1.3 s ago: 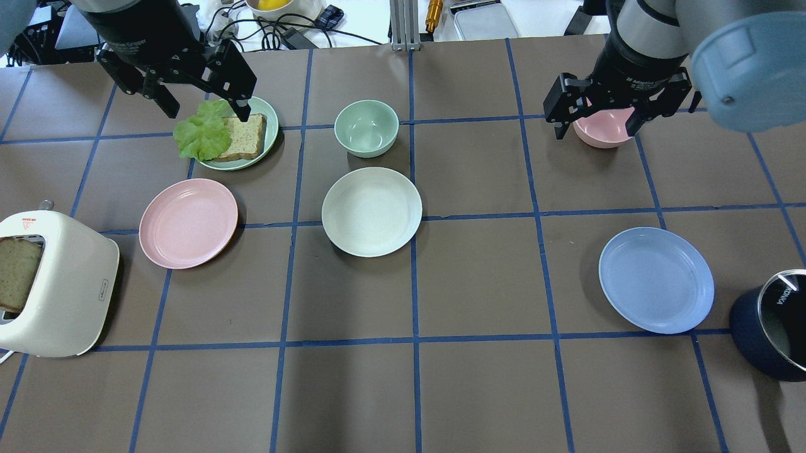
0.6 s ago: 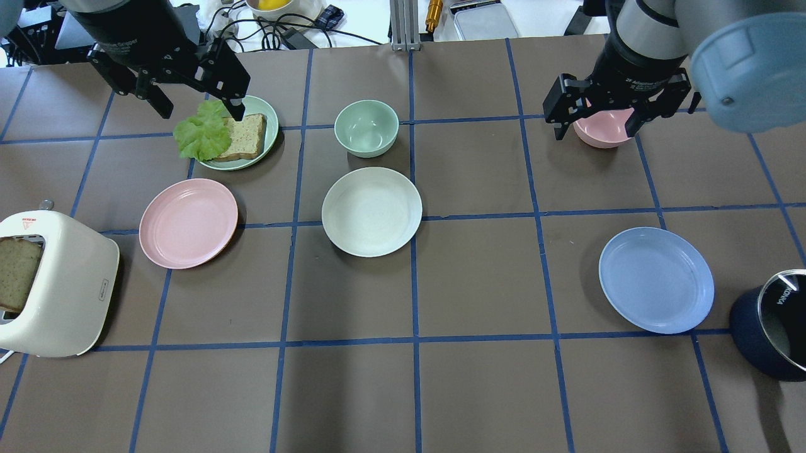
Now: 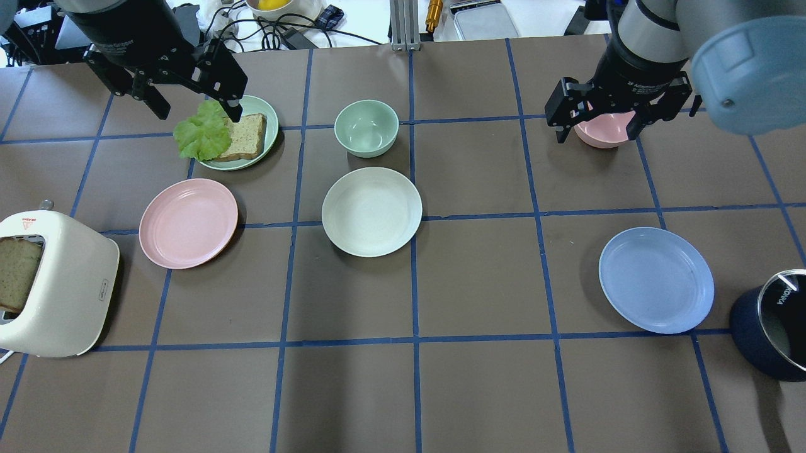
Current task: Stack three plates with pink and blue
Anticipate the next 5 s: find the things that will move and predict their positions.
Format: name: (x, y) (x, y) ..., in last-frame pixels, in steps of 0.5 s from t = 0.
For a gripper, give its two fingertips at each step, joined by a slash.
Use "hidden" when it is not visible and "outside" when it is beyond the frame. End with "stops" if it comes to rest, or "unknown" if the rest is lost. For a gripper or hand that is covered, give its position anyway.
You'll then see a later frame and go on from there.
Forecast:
pink plate: (189, 223) (189, 223) (189, 223) (189, 223) (200, 219) (228, 210) (265, 203) (348, 205) (365, 207) stops
blue plate: (656, 279) (656, 279) (656, 279) (656, 279) (656, 279) (656, 279) (655, 280) (650, 280) (651, 267) (655, 232) (597, 193)
robot's left gripper: (171, 115)/(237, 117) (178, 138)/(238, 138) (199, 182)/(247, 181) (217, 210)/(256, 208) (237, 217)/(246, 216) (250, 205)/(253, 205) (315, 190)/(317, 190) (396, 202)/(398, 203) (409, 204)/(413, 204) (356, 168)/(401, 171) (306, 121)/(367, 120)
robot's right gripper: (562, 137)/(626, 135) (576, 140)/(640, 136) (649, 146)/(711, 141) (731, 193)/(789, 191) (727, 238)/(779, 238) (695, 253)/(742, 252) (682, 267)/(722, 266) (693, 273)/(700, 272) (701, 265)/(704, 265) (714, 223)/(716, 223) (659, 190)/(661, 191)

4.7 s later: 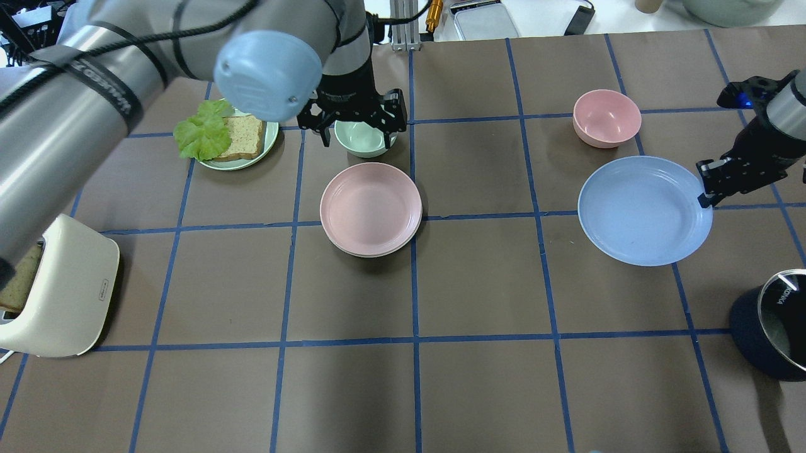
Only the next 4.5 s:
blue plate: (645, 210) (551, 182) (440, 176) (396, 191) (377, 198) (372, 205) stops
robot's left gripper: (330, 143)/(385, 144) (297, 116)/(360, 115) (281, 108)/(344, 104) (264, 101)/(327, 95) (260, 99)/(324, 93) stops
robot's right gripper: (702, 204)/(705, 204) (604, 182)/(606, 182) (491, 184)/(494, 185) (438, 204)/(440, 205) (426, 209)/(428, 210) (424, 195)/(440, 201) (482, 134)/(530, 141) (554, 107)/(616, 104) (571, 124)/(639, 115) (571, 116)/(640, 110)

